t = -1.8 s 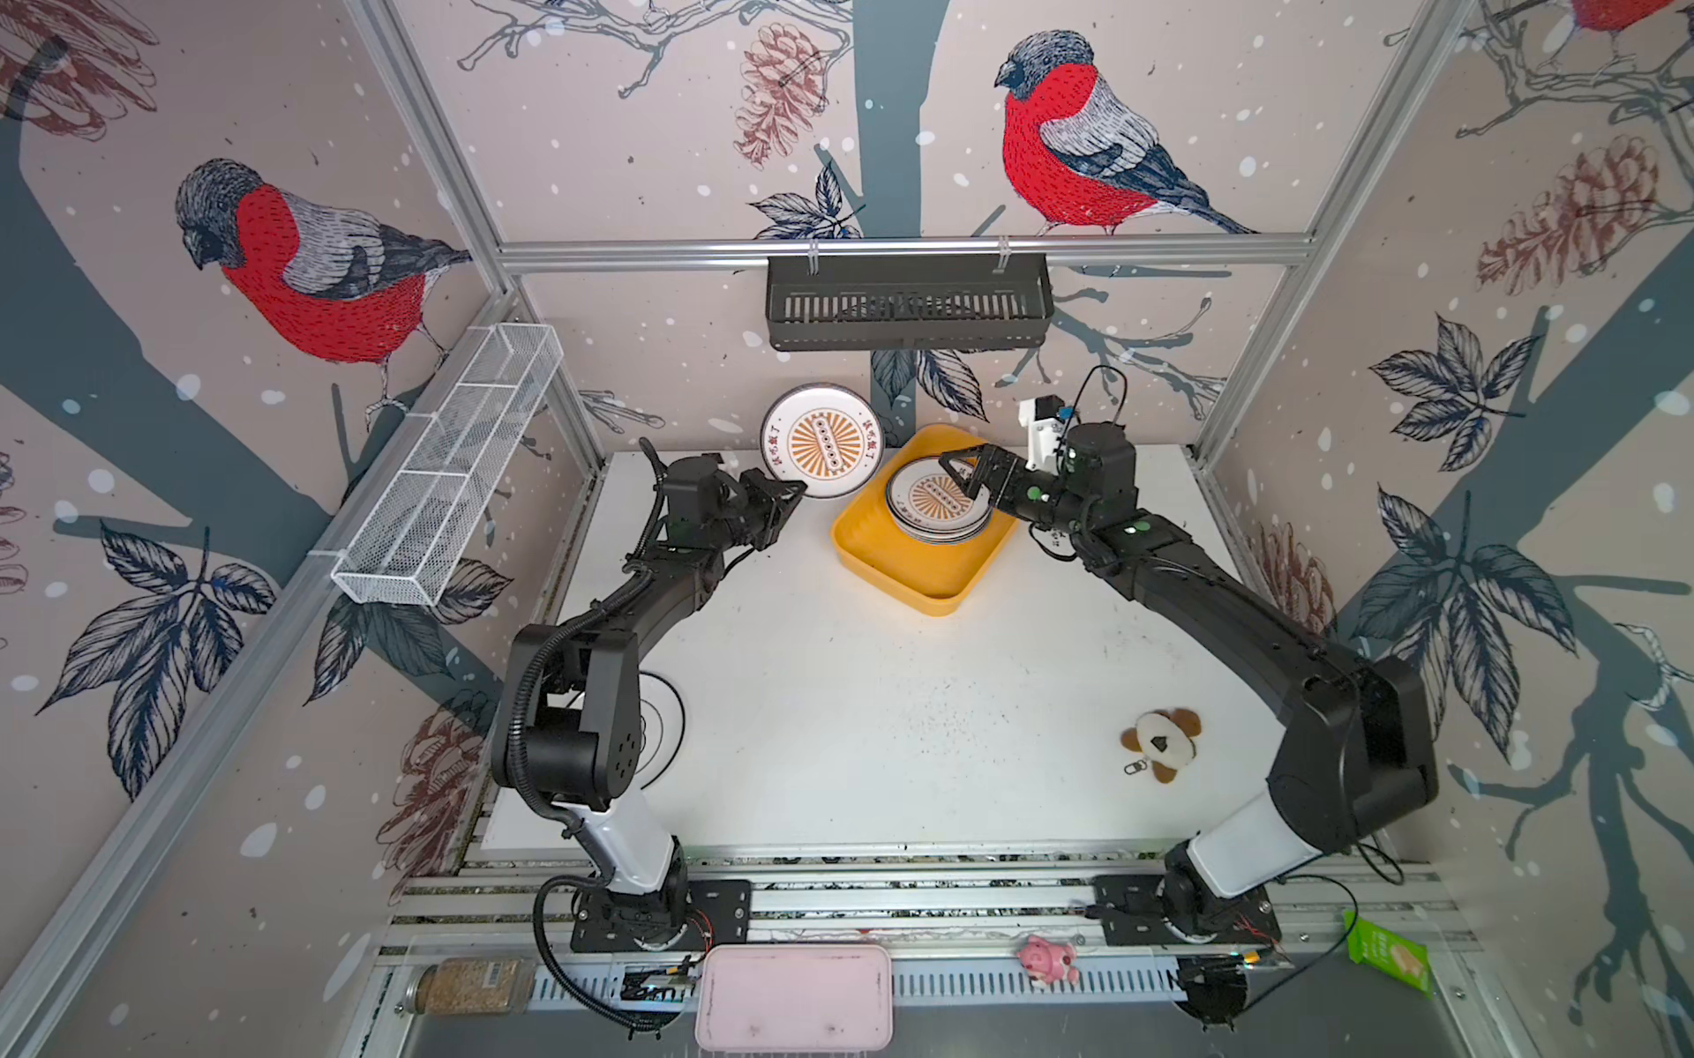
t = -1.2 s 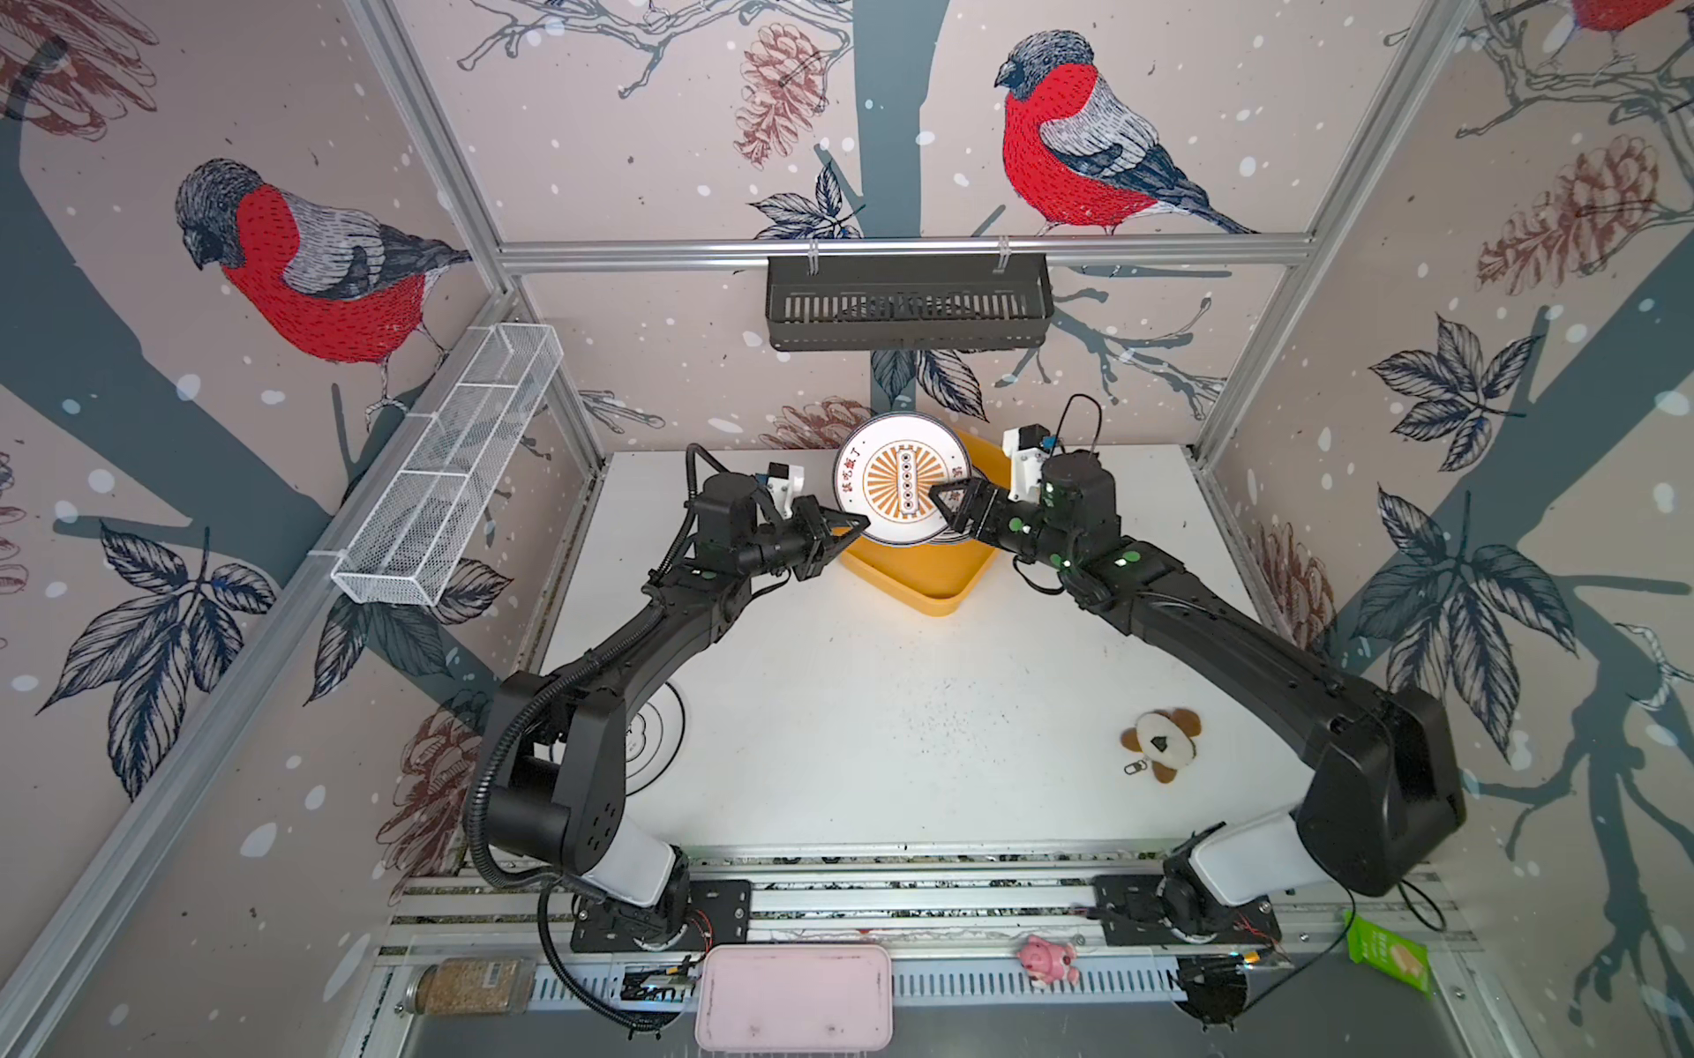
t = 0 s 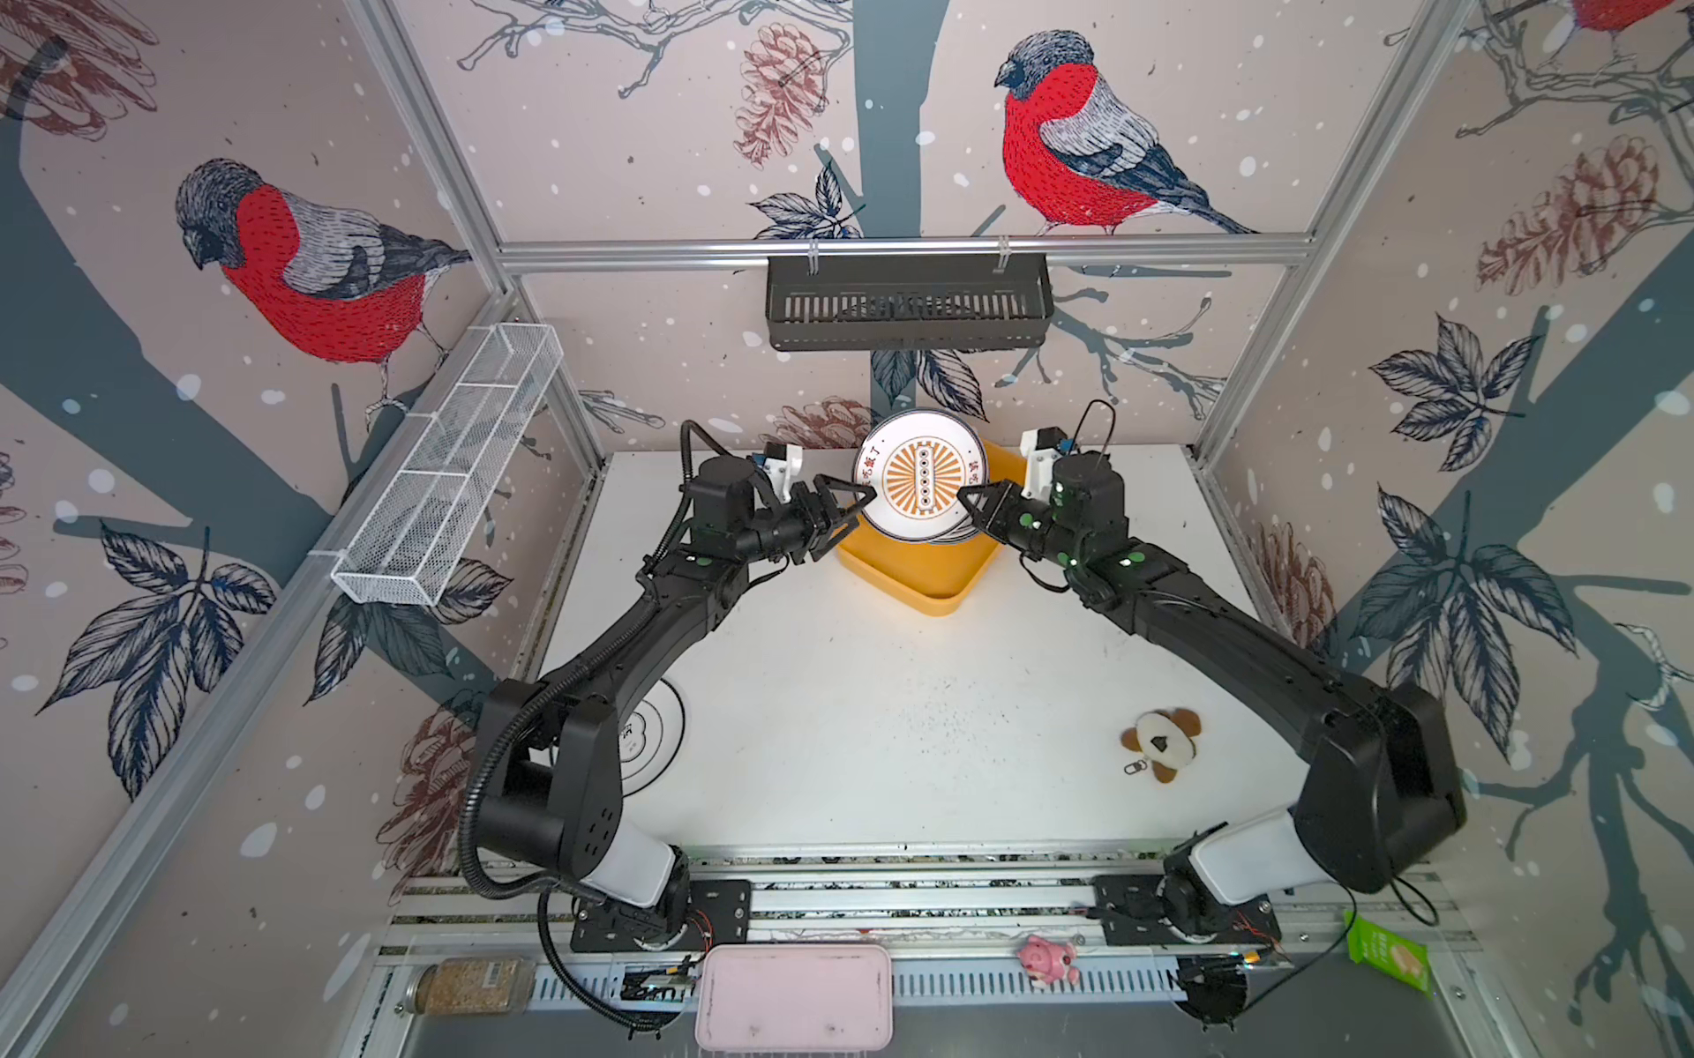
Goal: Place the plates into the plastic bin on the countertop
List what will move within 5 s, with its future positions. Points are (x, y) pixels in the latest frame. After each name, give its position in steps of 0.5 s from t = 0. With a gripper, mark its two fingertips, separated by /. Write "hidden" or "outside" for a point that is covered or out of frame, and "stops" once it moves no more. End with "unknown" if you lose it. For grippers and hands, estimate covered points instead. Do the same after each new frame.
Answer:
white plate with black rim: (622, 733) (622, 733) (622, 733) (622, 733) (622, 733) (622, 733) (622, 733) (622, 733) (622, 733) (625, 727) (641, 694)
robot's left gripper: (858, 518)/(874, 492) (752, 526)/(794, 492) (659, 578)/(708, 530) (580, 654)/(621, 592) (546, 720)/(573, 649) (540, 744)/(565, 672) (536, 755)/(562, 681) (532, 759)/(559, 685) (550, 801)/(569, 725) (571, 810)/(584, 735) (603, 751)/(616, 690)
robot's right gripper: (959, 491)/(961, 492) (984, 485)/(986, 486) (973, 479)/(974, 480) (973, 487)/(974, 489) (978, 492)/(979, 493) (978, 492)/(984, 499) (972, 491)/(989, 508) (963, 480)/(989, 504) (961, 466)/(996, 498) stops

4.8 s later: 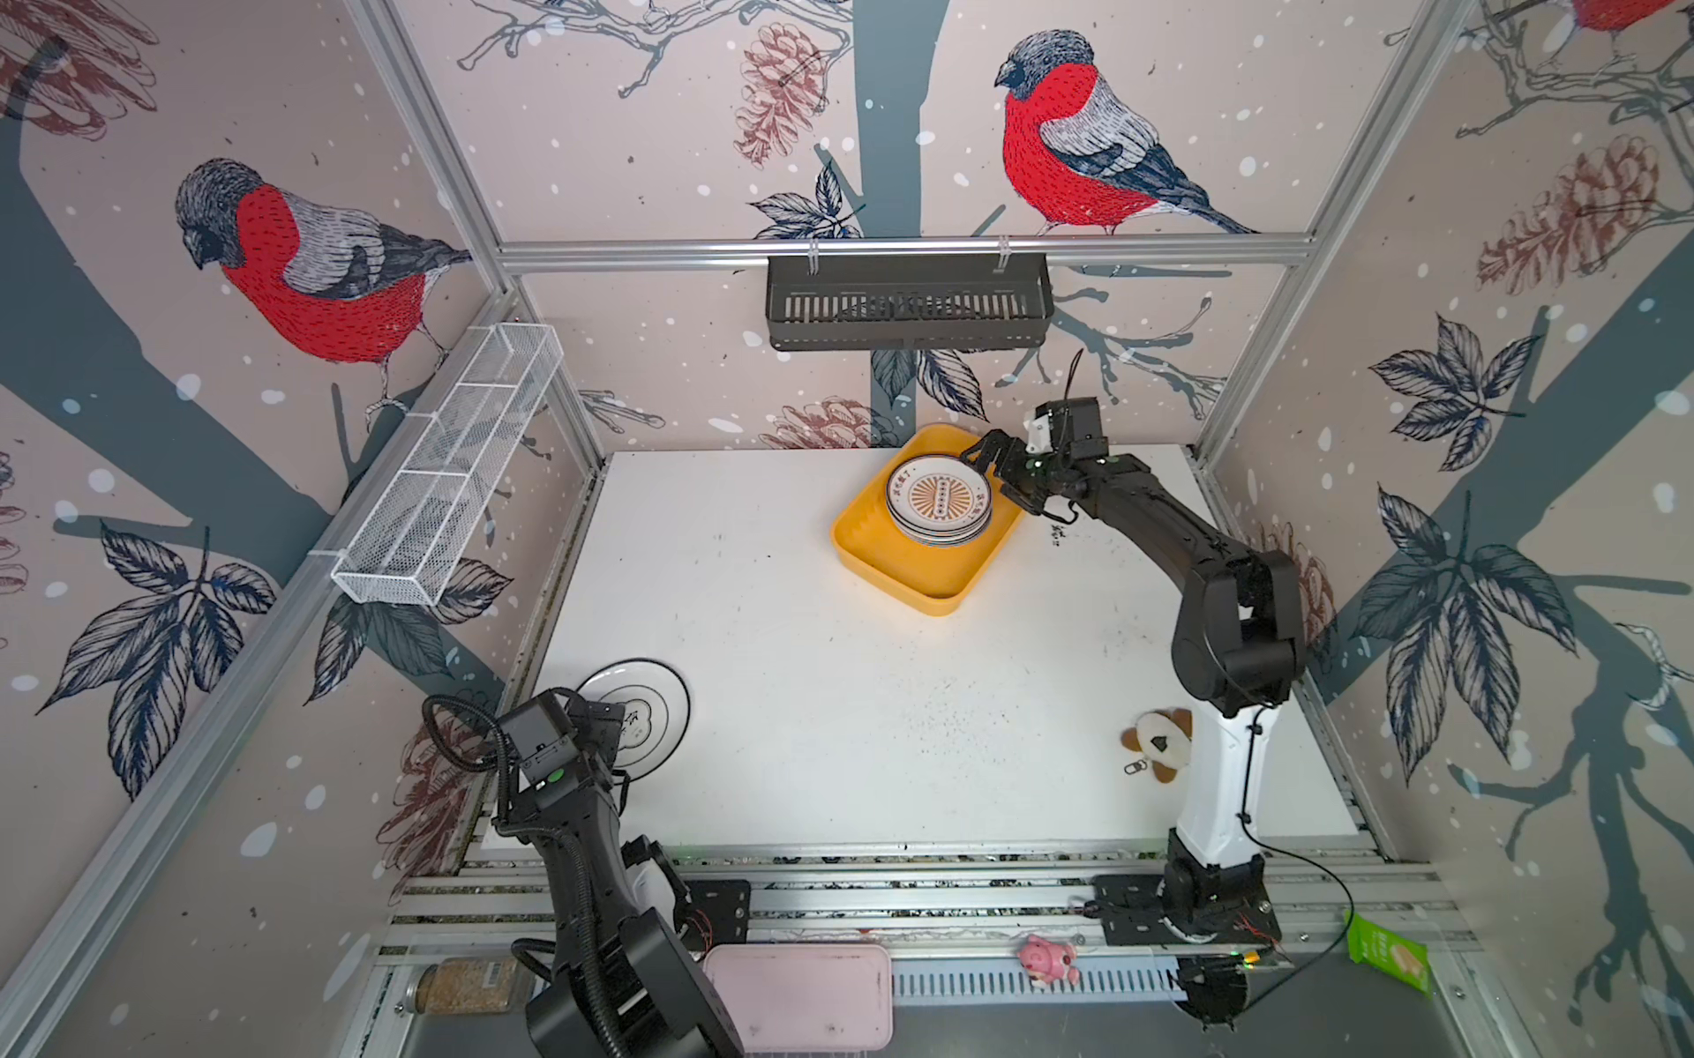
white plate with black rim: (627, 722) (661, 653) (680, 616) (680, 616) (681, 615) (684, 604) (689, 572) (717, 542) (793, 524) (811, 526) (821, 524)
robot's left gripper: (587, 782)/(601, 714) (637, 705)/(653, 654) (648, 653)/(660, 615) (636, 647)/(652, 608) (646, 673)/(663, 633) (663, 659)/(665, 651) (659, 639)/(660, 637) (677, 574)/(678, 572) (752, 554)/(752, 552) (763, 554)/(764, 552) (766, 553)/(767, 551)
robot's right gripper: (965, 453)/(999, 484) (971, 458)/(1005, 490) (976, 453)/(1009, 487) (979, 447)/(1012, 481) (980, 445)/(1012, 479) (987, 439)/(1019, 473) (983, 432)/(1015, 466) (945, 457)/(980, 485) (872, 507)/(903, 520) (859, 524)/(877, 530) (866, 520)/(867, 520)

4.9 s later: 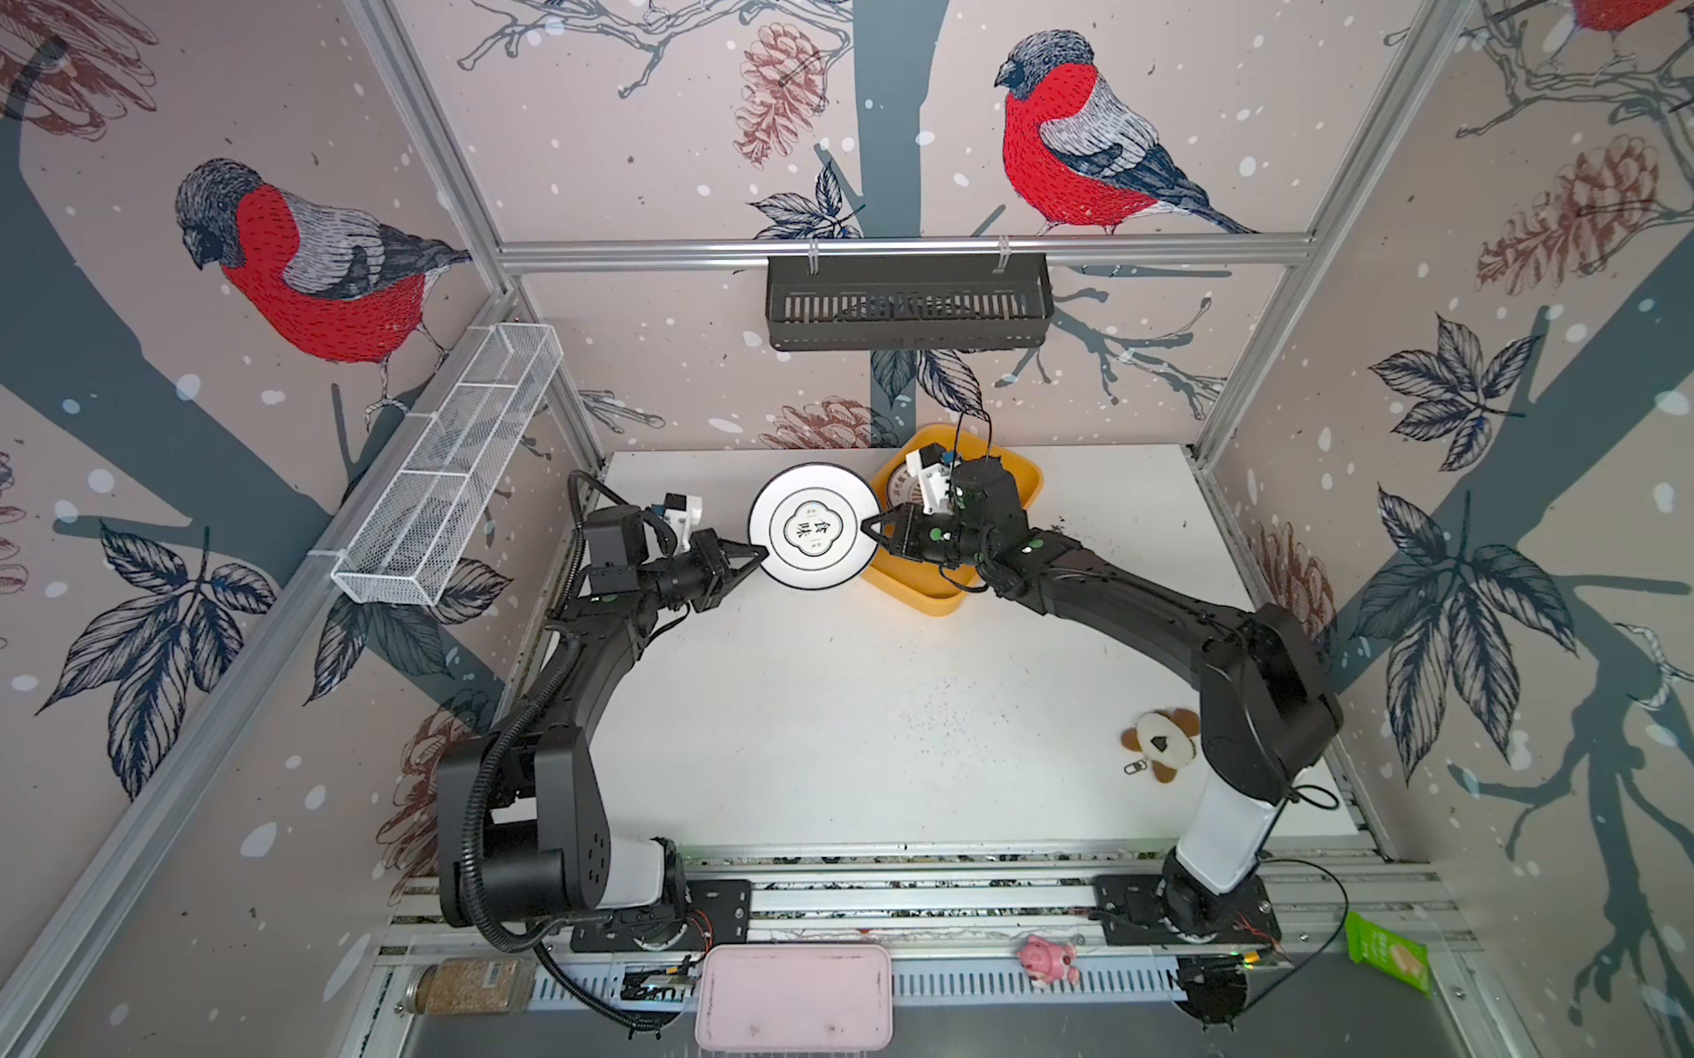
white plate with black rim: (813, 526) (842, 519) (909, 494) (937, 482) stops
robot's left gripper: (765, 553)/(766, 551) (752, 550)/(767, 530) (718, 508)/(749, 486) (699, 477)/(734, 457) (704, 474)/(737, 452) (702, 474)/(735, 450) (700, 467)/(734, 443) (701, 467)/(733, 442) (701, 470)/(734, 445) (700, 482)/(734, 458) (683, 517)/(721, 491)
robot's right gripper: (864, 523)/(868, 524) (888, 516)/(889, 517) (973, 495)/(974, 496) (977, 476)/(978, 478) (980, 485)/(981, 486) (978, 484)/(979, 485) (975, 480)/(981, 489) (967, 474)/(985, 494) (957, 476)/(987, 502) (950, 464)/(989, 494) (981, 465)/(1027, 490)

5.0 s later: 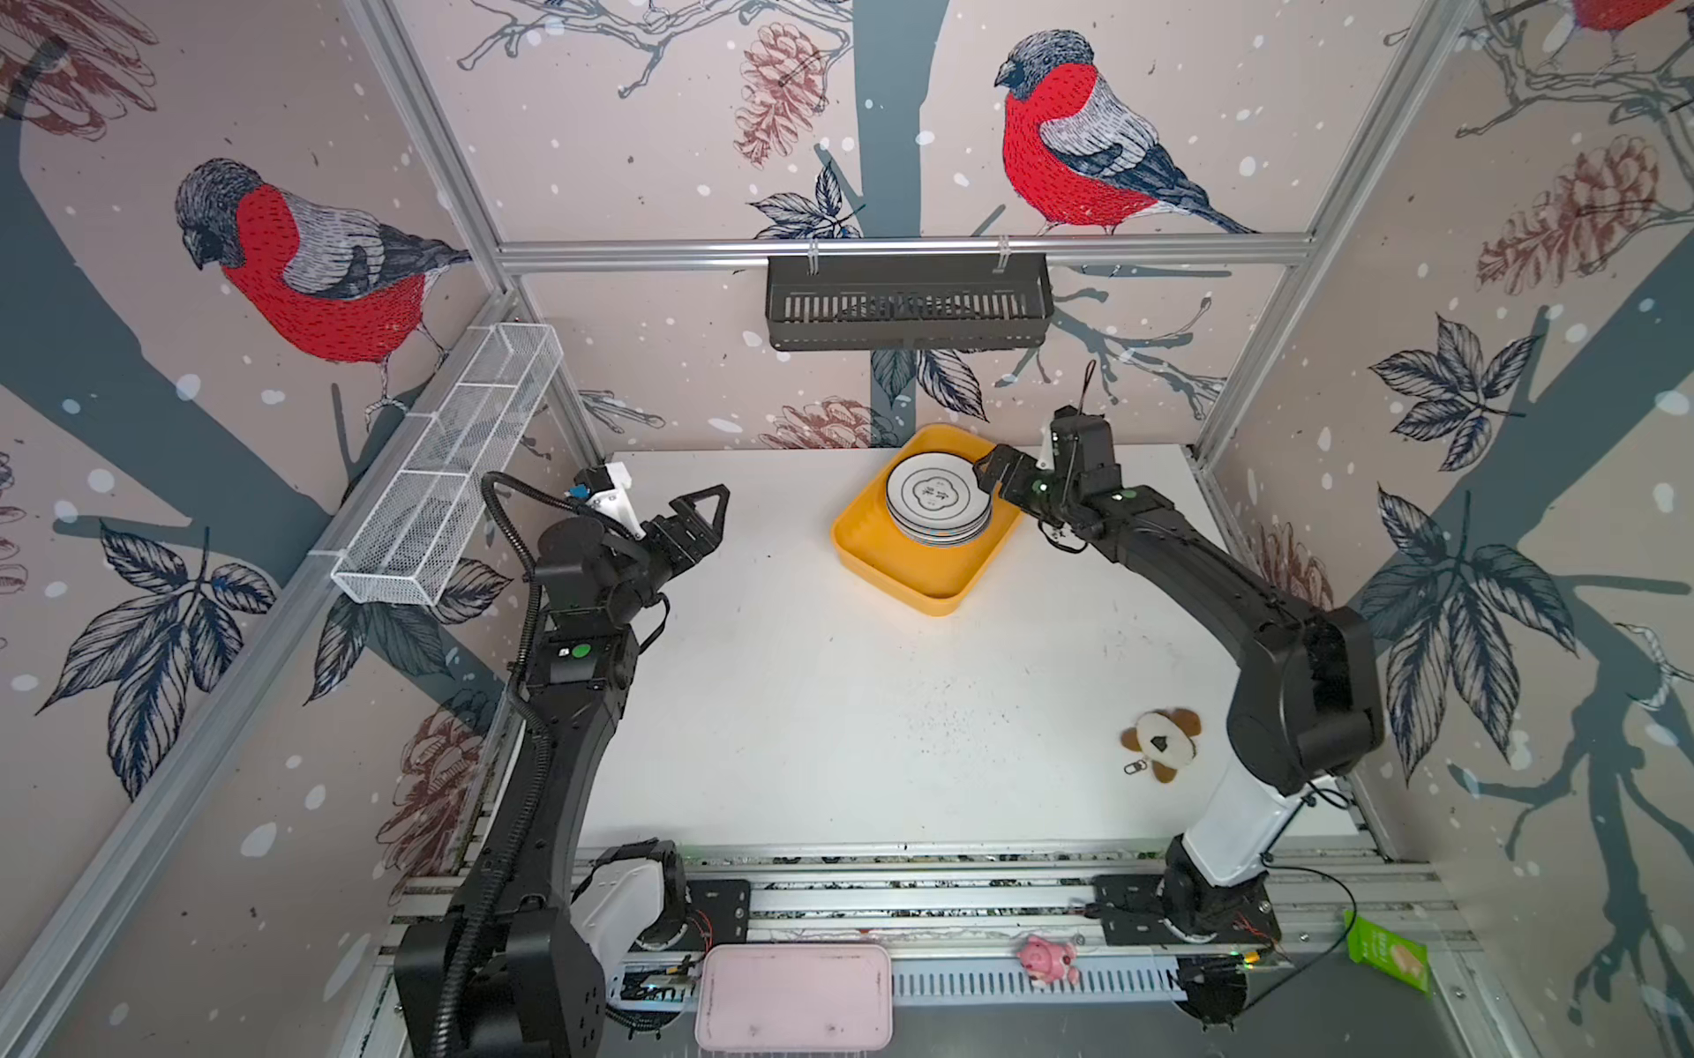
robot's left gripper: (686, 515)/(724, 489) (644, 577)/(693, 545) (599, 640)/(663, 612) (587, 658)/(648, 622) (604, 638)/(667, 610) (638, 600)/(703, 588) (640, 600)/(705, 589) (641, 600)/(706, 589) (641, 599)/(706, 588) (641, 601)/(706, 590) (659, 592)/(723, 590)
robot's right gripper: (977, 462)/(1022, 488) (1075, 527)/(1126, 561) (1133, 590)/(1184, 632) (1128, 584)/(1181, 626) (1140, 578)/(1194, 621) (1152, 581)/(1208, 624) (1160, 588)/(1224, 618) (1149, 588)/(1214, 611) stops

